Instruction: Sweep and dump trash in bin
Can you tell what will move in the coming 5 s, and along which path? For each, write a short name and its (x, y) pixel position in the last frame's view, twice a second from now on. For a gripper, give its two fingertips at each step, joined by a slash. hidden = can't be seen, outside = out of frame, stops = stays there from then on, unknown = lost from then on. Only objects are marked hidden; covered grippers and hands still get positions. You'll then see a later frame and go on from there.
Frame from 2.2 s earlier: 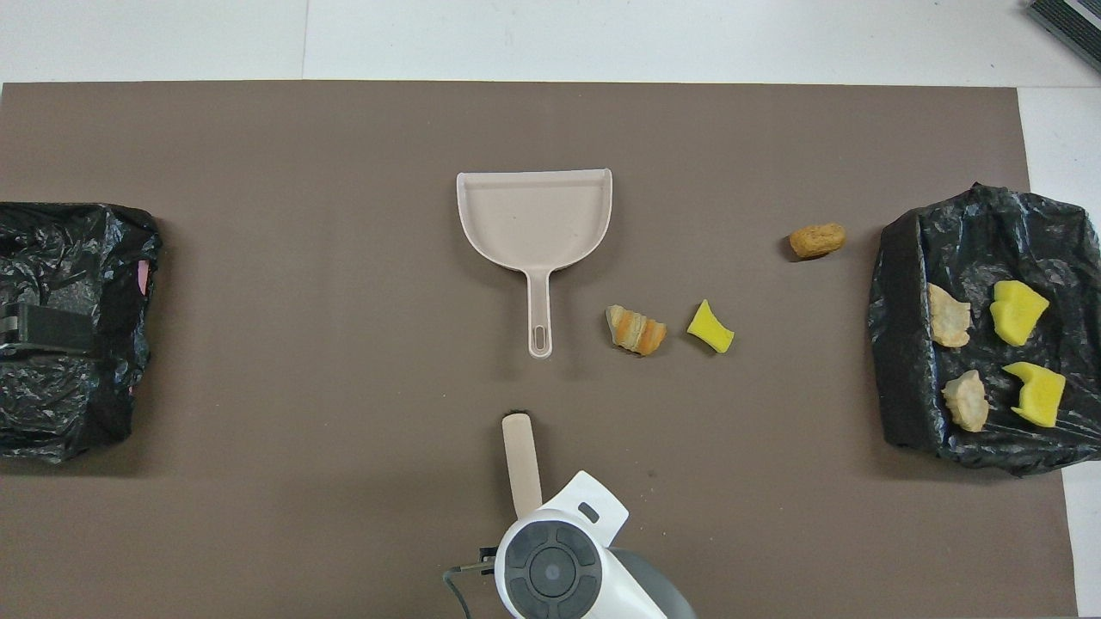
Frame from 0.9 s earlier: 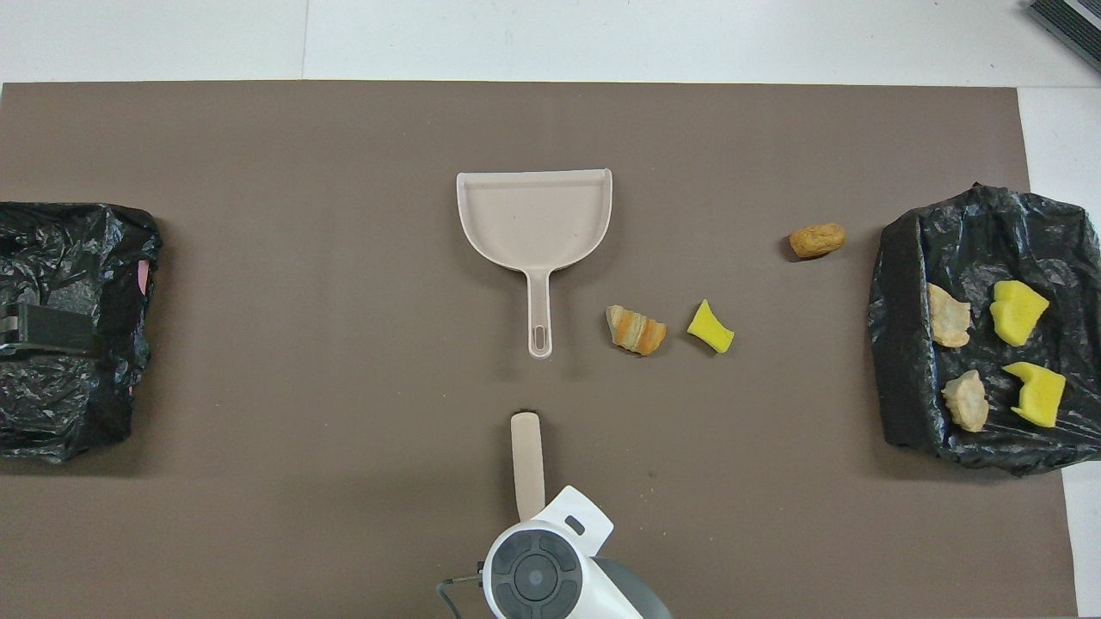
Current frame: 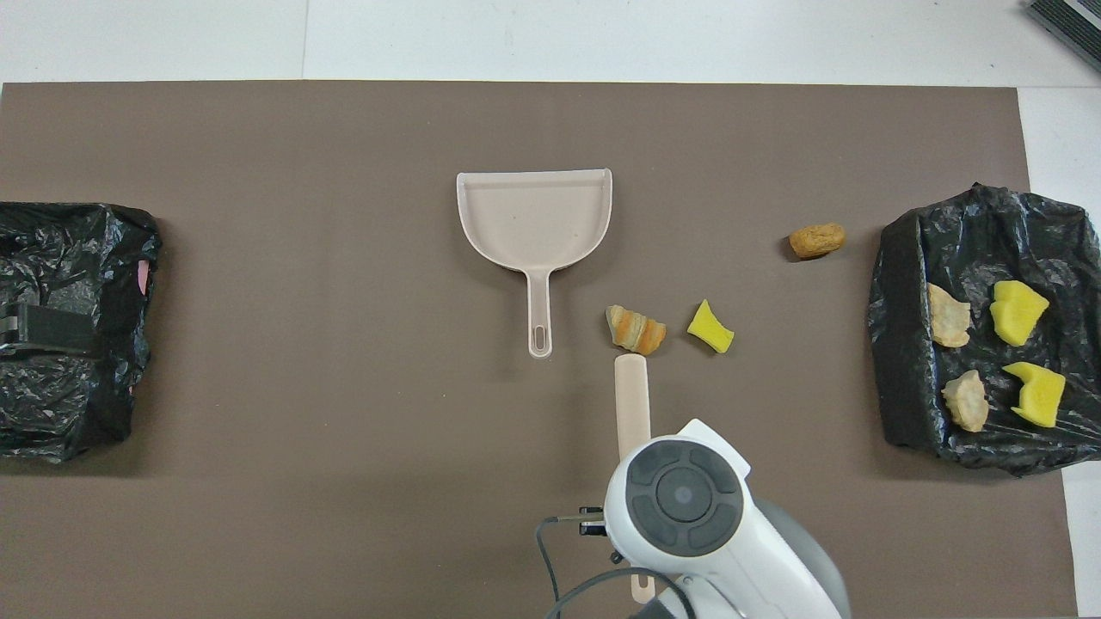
beige hand brush: (636, 475) (731, 411) (842, 336) (871, 285) (822, 299) (780, 309) (792, 312) (806, 321) (799, 325) (782, 331) (784, 340)
brown nugget: (817, 241) (817, 241) (817, 241) (813, 242) (778, 254) (719, 272) stops
robot's left gripper: (89, 347)/outside (112, 350)/(4, 364) (237, 276)/(141, 298) (427, 272)/(348, 290) (558, 303)/(491, 310) (595, 346)/(531, 347) (592, 342)/(531, 344) (569, 343)/(552, 342) (551, 340)/(545, 339) (566, 334)/(521, 332) (561, 293)/(499, 293)
robot's right gripper: (661, 513)/(640, 513) (813, 400)/(793, 402) (901, 327)/(881, 331) (896, 311)/(877, 316) (838, 330)/(821, 334) (808, 342)/(791, 347) (838, 331)/(821, 336) (829, 352)/(812, 357) (804, 364)/(788, 369) (799, 367)/(782, 371) (808, 377)/(791, 380)

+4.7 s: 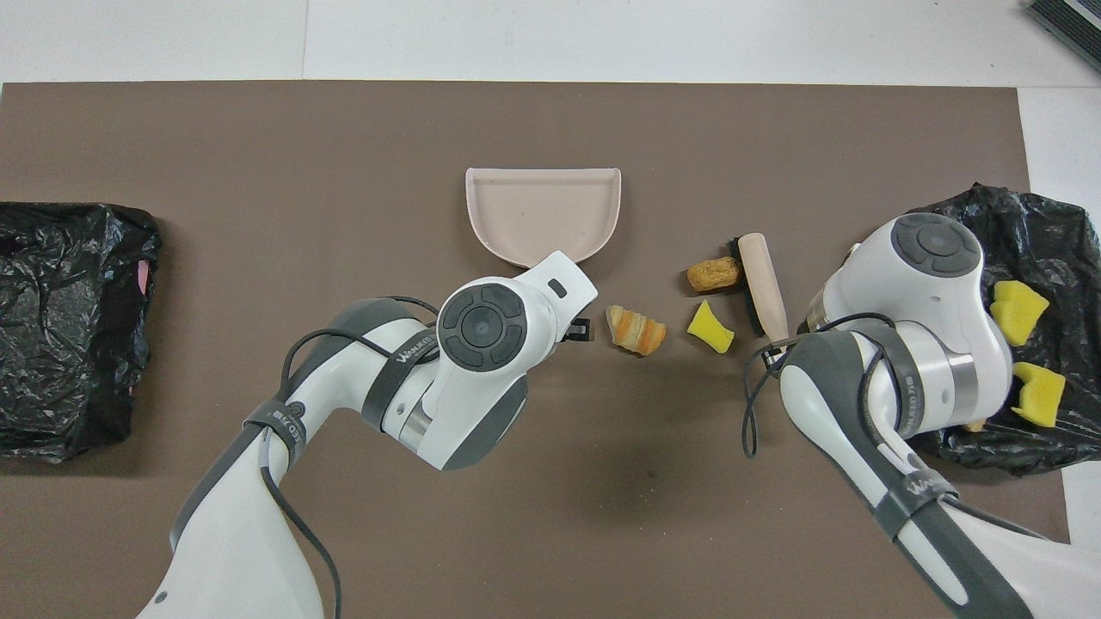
beige dustpan: (544, 239) (544, 239) (544, 239) (549, 234) (537, 233) (508, 241) (484, 289) (488, 344) stops
beige hand brush: (776, 334) (788, 344) (790, 359) (798, 363) (786, 363) (772, 365) (727, 370) (672, 381) (626, 387) (646, 368) (691, 335)
striped bread piece: (635, 330) (635, 330) (635, 330) (635, 330) (635, 330) (635, 330) (629, 331) (600, 337) (545, 357) (506, 373) (506, 373)
yellow and green sponge piece: (709, 328) (709, 328) (709, 328) (709, 328) (709, 328) (707, 328) (687, 325) (641, 331) (586, 346) (549, 358) (549, 358)
brown nugget: (712, 273) (712, 273) (712, 273) (712, 273) (712, 273) (709, 273) (681, 266) (655, 261) stops
robot's left gripper: (571, 322)/(510, 319) (564, 295)/(502, 295) (557, 299)/(524, 299) (549, 301)/(529, 299) (485, 300)/(466, 291) (429, 315)/(415, 299) (405, 370)/(394, 351) (419, 391)/(409, 372) stops
robot's right gripper: (800, 367)/(784, 371) (809, 381)/(792, 384) (812, 398)/(795, 401) (820, 400)/(803, 403) (802, 402)/(785, 405) (762, 407)/(745, 409) (725, 415)/(707, 416) (663, 430)/(646, 430) (596, 435)/(579, 435) (677, 404)/(659, 405) (745, 363)/(728, 365)

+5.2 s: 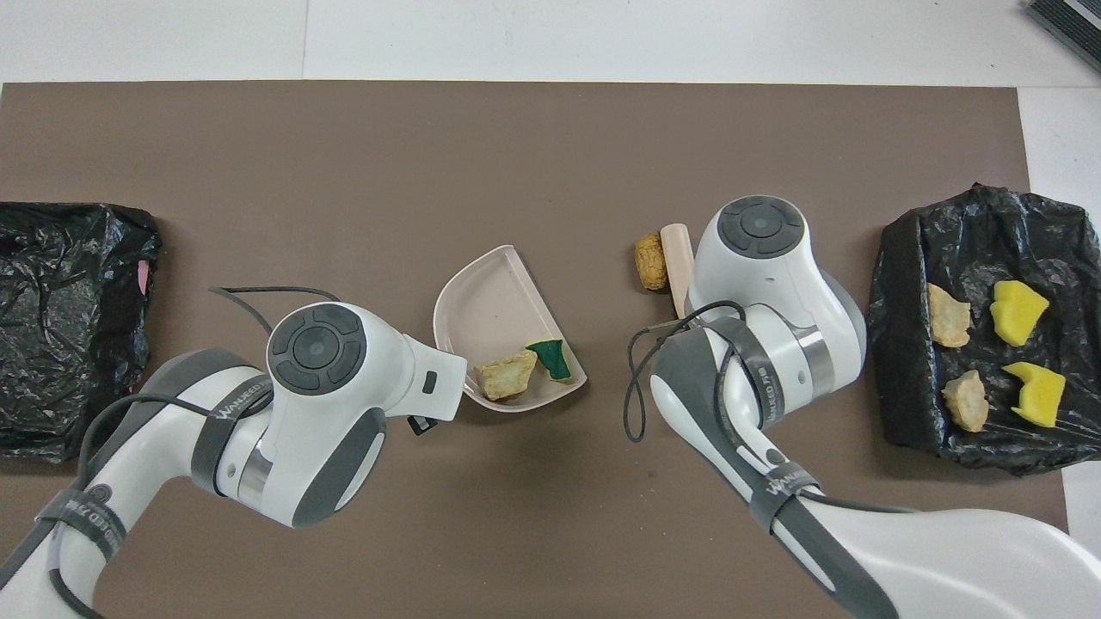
beige dustpan: (489, 346) (489, 346) (487, 346) (485, 344) (482, 341) (459, 327) (446, 318) (415, 294) (370, 281) (332, 379) (271, 397)
beige hand brush: (693, 322) (647, 320) (589, 344) (576, 340) (632, 347) (601, 399) (564, 458) (537, 501) (531, 512) stops
striped bread piece: (506, 373) (506, 373) (504, 373) (492, 360) (487, 356) (465, 344) (452, 337) (424, 313) (381, 301) (330, 403) (274, 421)
yellow and green sponge piece: (549, 358) (549, 358) (545, 356) (523, 342) (518, 340) (499, 328) (487, 320) (456, 293) (416, 281) (379, 394) (323, 409)
brown nugget: (650, 261) (587, 273) (532, 294) (482, 308) (475, 304) (452, 293) (439, 285) (405, 261) (364, 246) (345, 340) (285, 357)
robot's left gripper: (419, 393)/(408, 374) (419, 393)/(408, 375) (419, 394)/(408, 376) (419, 393)/(407, 375) (395, 379)/(382, 361) (383, 376)/(369, 359) (383, 377)/(369, 359) (367, 368)/(353, 352) (267, 349)/(256, 329) (219, 417)/(219, 393) (88, 442)/(84, 418)
robot's right gripper: (710, 359)/(693, 362) (626, 372)/(612, 380) (577, 391)/(561, 398) (629, 386)/(612, 391) (652, 402)/(634, 404) (607, 470)/(588, 472) (563, 548)/(544, 550) (551, 571)/(533, 572) (552, 560)/(516, 562) (574, 520)/(503, 523) (660, 442)/(580, 455)

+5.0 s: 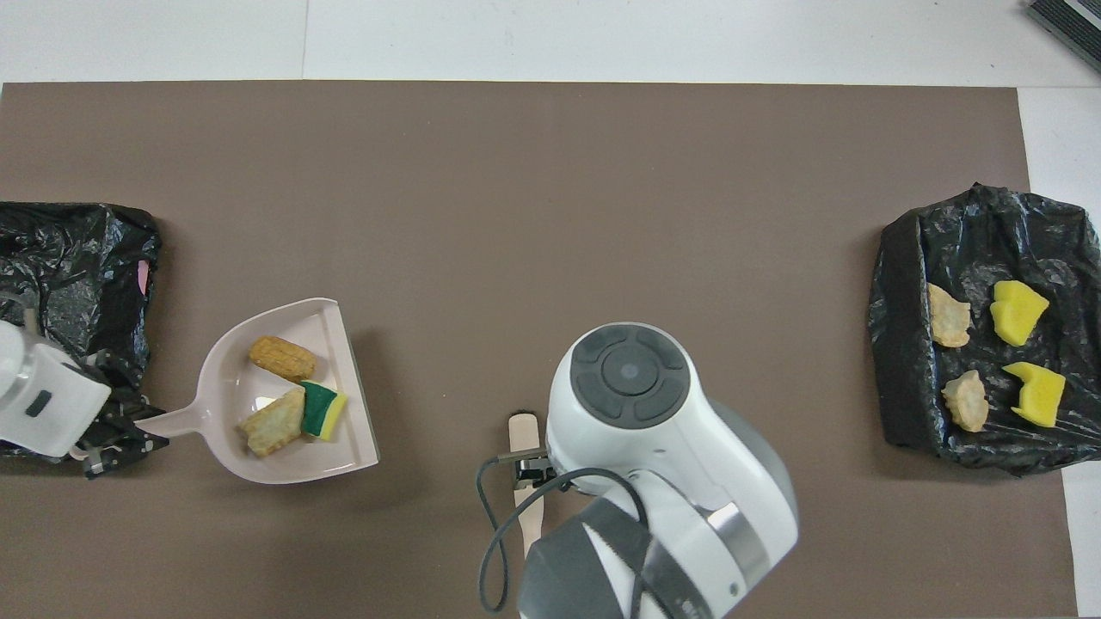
beige dustpan: (268, 397) (121, 378) (7, 364) (5, 335) hidden hidden hidden hidden (134, 254) (321, 246) (436, 237)
striped bread piece: (272, 421) (135, 406) hidden hidden (15, 337) (20, 334) (17, 337) (16, 339) (16, 339) hidden (16, 339)
yellow and green sponge piece: (320, 409) (187, 385) (4, 369) (15, 353) (59, 333) (65, 330) (64, 330) (64, 330) (64, 330) hidden (64, 330)
brown nugget: (282, 358) (135, 337) hidden hidden (30, 263) (32, 260) (29, 261) (29, 261) (29, 261) hidden (29, 261)
robot's left gripper: (78, 442)/(74, 418) outside outside outside outside outside outside outside (74, 342)/(47, 328) (318, 327)/(293, 321) (493, 323)/(470, 321)
robot's right gripper: (665, 439)/(584, 452) (804, 367)/(720, 394) (904, 332)/(813, 353) (1034, 295)/(936, 298) outside/(1002, 288) outside/(1001, 315) outside/(1004, 318) outside/(1000, 326) stops

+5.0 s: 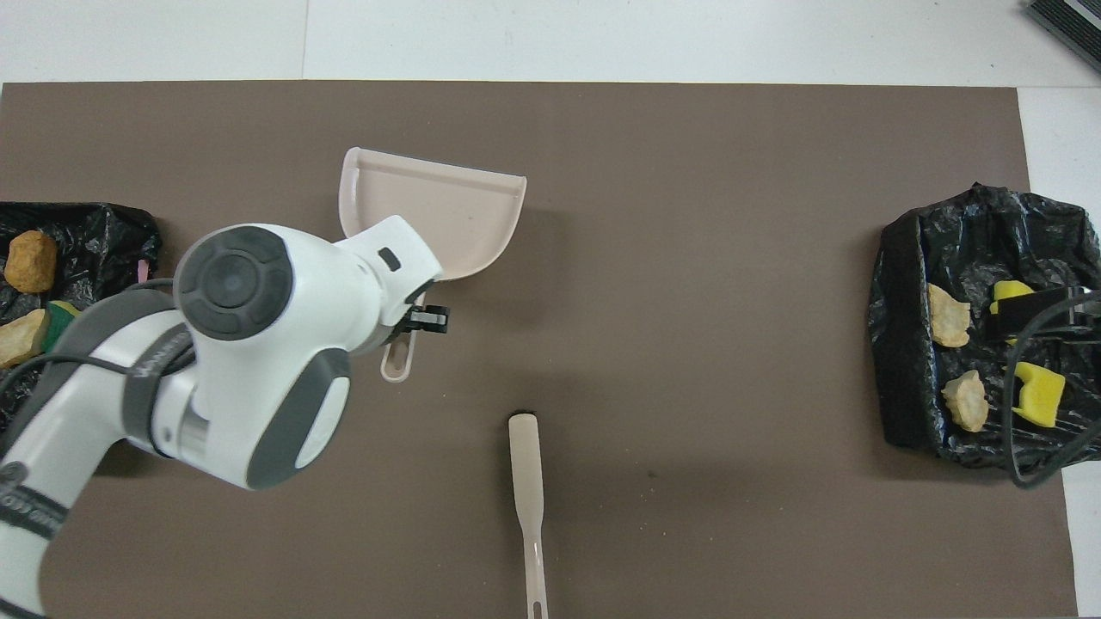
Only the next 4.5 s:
beige dustpan: (428, 234) (514, 268) (563, 285) stops
robot's left gripper: (483, 320)/(461, 318) (552, 346)/(531, 344) (577, 357)/(556, 358) (576, 335)/(523, 340) (482, 292)/(415, 308) (318, 306)/(242, 318) (197, 320)/(119, 327) (115, 316)/(23, 322) (43, 341)/outside (22, 342)/outside

